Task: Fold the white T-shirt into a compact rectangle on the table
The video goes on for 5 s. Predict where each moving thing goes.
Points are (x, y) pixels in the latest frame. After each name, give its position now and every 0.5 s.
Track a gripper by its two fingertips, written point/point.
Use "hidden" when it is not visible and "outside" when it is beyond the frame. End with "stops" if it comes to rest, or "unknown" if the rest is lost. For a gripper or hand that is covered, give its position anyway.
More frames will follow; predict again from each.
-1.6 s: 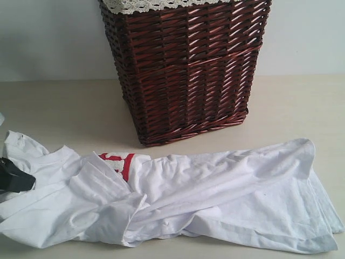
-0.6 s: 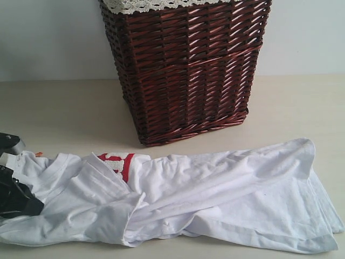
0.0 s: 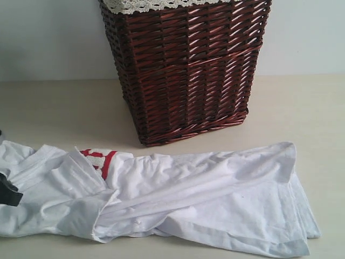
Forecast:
white T-shirt with red lettering: (146, 198) (123, 195) (109, 192) (124, 187) (142, 185) (173, 188) (206, 190) (224, 191) (231, 194) (235, 195) (221, 193)
robot's left gripper: (9, 192)/(14, 194) outside outside (5, 135)/(10, 136) (75, 127)/(79, 130) (132, 133)/(136, 137) (196, 162)/(200, 167) (236, 159)/(240, 164) (279, 162)/(301, 191) (240, 161)/(241, 162) (273, 229)/(273, 230)

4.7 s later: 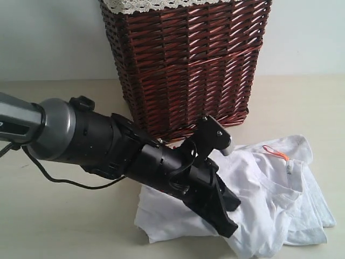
white T-shirt with red lettering: (236, 195) (211, 192) (186, 188) (164, 185) stops
robot's left gripper: (239, 203)/(240, 204) (242, 168)/(242, 168) (196, 188)/(196, 188) (155, 171)/(156, 172) (179, 249)/(179, 250) (171, 203)/(171, 203) (126, 123)/(126, 124) outside outside outside outside

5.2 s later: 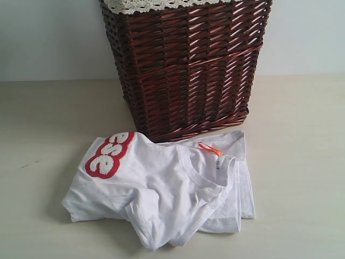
robot's right gripper: outside outside outside outside outside outside (269, 164)/(277, 157) (202, 163)/(216, 156) (214, 176)/(217, 175) (242, 167)/(242, 167) (293, 20)/(293, 20)

